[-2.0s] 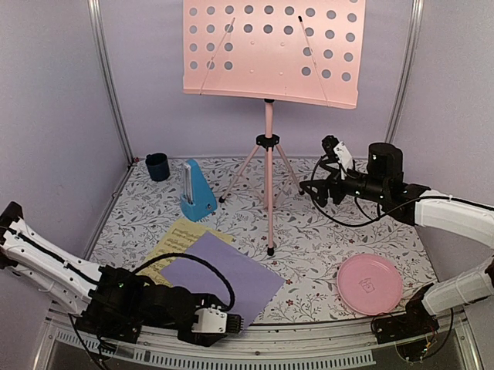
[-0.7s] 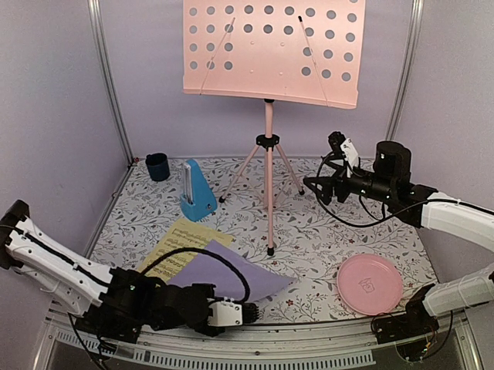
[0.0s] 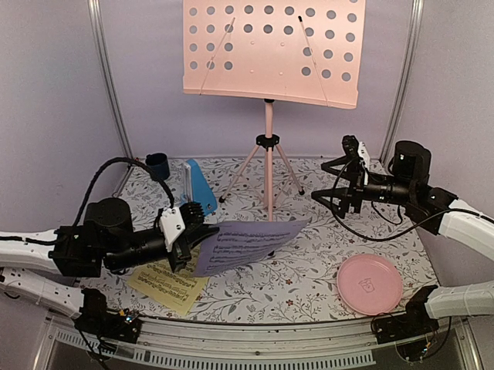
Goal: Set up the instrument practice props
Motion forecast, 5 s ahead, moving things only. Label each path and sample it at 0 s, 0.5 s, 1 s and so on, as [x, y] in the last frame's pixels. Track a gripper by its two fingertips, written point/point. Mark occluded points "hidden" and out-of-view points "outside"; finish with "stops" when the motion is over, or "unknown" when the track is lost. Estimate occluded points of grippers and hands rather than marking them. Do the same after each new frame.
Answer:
purple sheet music: [245, 243] [245, 227] [243, 221] [243, 224] [246, 212] [252, 206] [277, 119] [291, 51] [286, 35] [280, 33] [279, 34]
robot's left gripper: [217, 229]/[217, 229] [214, 209]/[214, 209] [201, 192]/[201, 192] [199, 190]/[199, 190] [197, 181]/[197, 182] [197, 174]/[197, 175] [177, 121]/[190, 131] [189, 66]/[206, 72] [199, 40]/[214, 44] [215, 43]/[226, 47] [223, 43]/[225, 44]
robot's right gripper: [313, 194]/[322, 167] [314, 208]/[318, 179] [313, 220]/[316, 191] [297, 237]/[296, 205] [284, 229]/[286, 212] [278, 207]/[278, 207] [309, 125]/[309, 125] [321, 51]/[321, 51] [314, 28]/[314, 28] stops

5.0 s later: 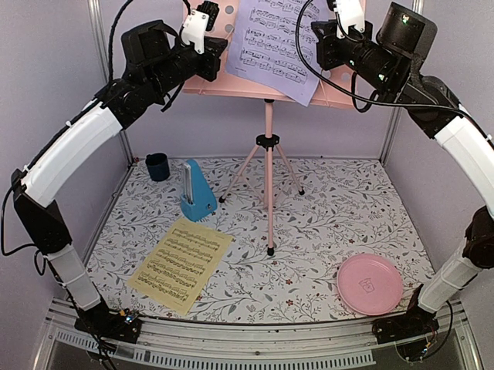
purple sheet music: [279, 34] [277, 31] [274, 26] [256, 29] [238, 36] [233, 37] [229, 39] [227, 40] stops
robot's left gripper: [223, 43]/[225, 44] [218, 45]/[219, 45] [222, 43]/[222, 43] [226, 44]/[227, 44] [228, 44]/[229, 44] [229, 45]/[230, 45] [231, 45]/[232, 46] [224, 46]/[237, 54] [202, 42]/[226, 53] [177, 71]/[205, 79] [179, 142]/[204, 148]
robot's right gripper: [313, 25]/[313, 25] [317, 22]/[317, 22] [312, 16]/[312, 16] [285, 17]/[285, 17] [266, 22]/[266, 22] [259, 23]/[259, 23] [256, 26]/[256, 26] [255, 29]/[259, 23] [251, 33]/[269, 11] [266, 25]/outside [265, 48]/[297, 23]

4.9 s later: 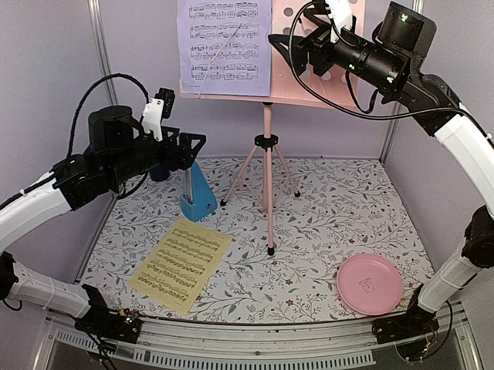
yellow sheet music: [181, 264] [181, 264] [181, 264] [181, 264] [181, 264] [181, 264] [181, 263] [182, 260] [186, 257] [185, 257] [181, 236]
robot's left gripper: [179, 132]/[204, 139] [176, 195]/[198, 198] [159, 237]/[179, 229] [144, 272]/[162, 253] [141, 291]/[157, 271] [147, 297]/[163, 276] [149, 302]/[165, 281] [154, 285]/[165, 268] [157, 271]/[161, 264] [153, 280]/[156, 275] [160, 231]/[160, 231]
robot's right gripper: [269, 37]/[303, 13] [244, 145]/[266, 108] [225, 230]/[241, 202] [204, 238]/[220, 222] [206, 230]/[219, 219] [213, 235]/[221, 229] [220, 237]/[223, 234] [222, 238]/[223, 237] [224, 241]/[225, 241] [226, 243]/[227, 243] [214, 226]/[226, 213]

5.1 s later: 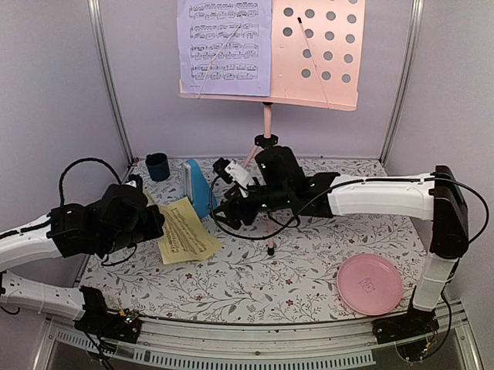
yellow sheet music: [180, 230] [180, 224] [205, 236] [222, 245] [228, 238] [252, 182] [276, 113] [260, 94] [244, 75] [232, 62] [230, 63]
robot's left gripper: [162, 219]/[163, 219] [185, 211]/[185, 211] [191, 236]/[191, 236] [193, 242]/[193, 242] [193, 229]/[193, 229] [161, 170]/[169, 188] [189, 138]/[209, 161] [227, 135]/[238, 155] [226, 112]/[226, 112] [201, 30]/[201, 30] [205, 43]/[205, 43]
robot's right gripper: [212, 215]/[227, 196] [222, 213]/[231, 181] [245, 209]/[248, 169] [251, 227]/[249, 195] [246, 231]/[246, 228] [261, 187]/[261, 187] [314, 117]/[314, 117] [312, 123]/[312, 123] [312, 103]/[320, 91] [339, 25]/[363, 29] [305, 54]/[315, 51]

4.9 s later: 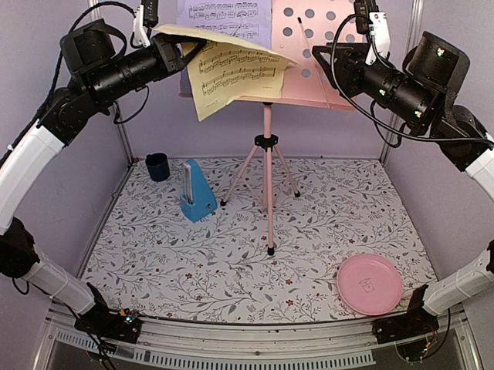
yellow sheet music: [232, 64] [224, 62] [228, 45] [244, 54] [233, 36] [238, 40] [238, 43] [236, 39] [239, 40] [241, 39] [246, 36]
robot's left gripper: [204, 42]/[204, 42] [202, 35]/[202, 35] [194, 23]/[194, 23] [213, 41]/[213, 41] [198, 17]/[198, 17] [203, 25]/[203, 25] [202, 22]/[202, 22] [201, 16]/[201, 16] [205, 20]/[205, 20] [205, 22]/[205, 22] [209, 17]/[209, 17]
robot's right gripper: [314, 49]/[326, 47] [291, 55]/[298, 52] [267, 90]/[277, 79] outside [276, 12]/[300, 8] [304, 17]/[325, 16] [304, 30]/[316, 29] [302, 37]/[309, 37] [305, 39]/[308, 39] [307, 41]/[307, 41] [302, 42]/[302, 42]

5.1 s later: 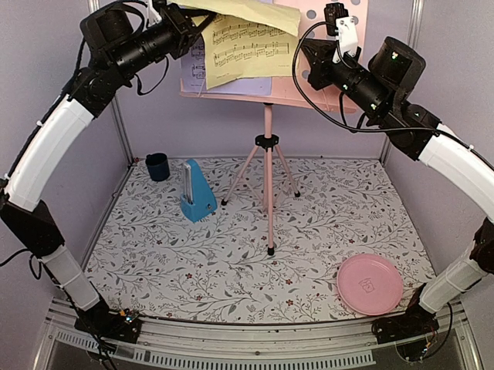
yellow sheet music: [247, 35] [266, 38] [283, 41] [293, 43] [298, 43] [304, 43] [309, 44] [308, 44] [307, 41] [307, 39] [306, 37]
robot's left gripper: [214, 15]/[214, 15] [249, 26]/[249, 26] [261, 26]/[261, 26] [263, 28]/[263, 28] [274, 42]/[274, 42] [273, 42]/[273, 42] [262, 37]/[265, 35] [272, 64]/[277, 62] [278, 68]/[278, 68] [277, 63]/[277, 63] [274, 51]/[274, 51]
robot's right gripper: [301, 42]/[301, 42] [301, 42]/[301, 42] [298, 42]/[298, 42] [295, 42]/[295, 42] [291, 44]/[296, 42] [310, 29]/[325, 23] [351, 38]/[371, 35] [362, 65]/[380, 63] [362, 67]/[373, 66] [358, 73]/[358, 73] [376, 75]/[389, 76]

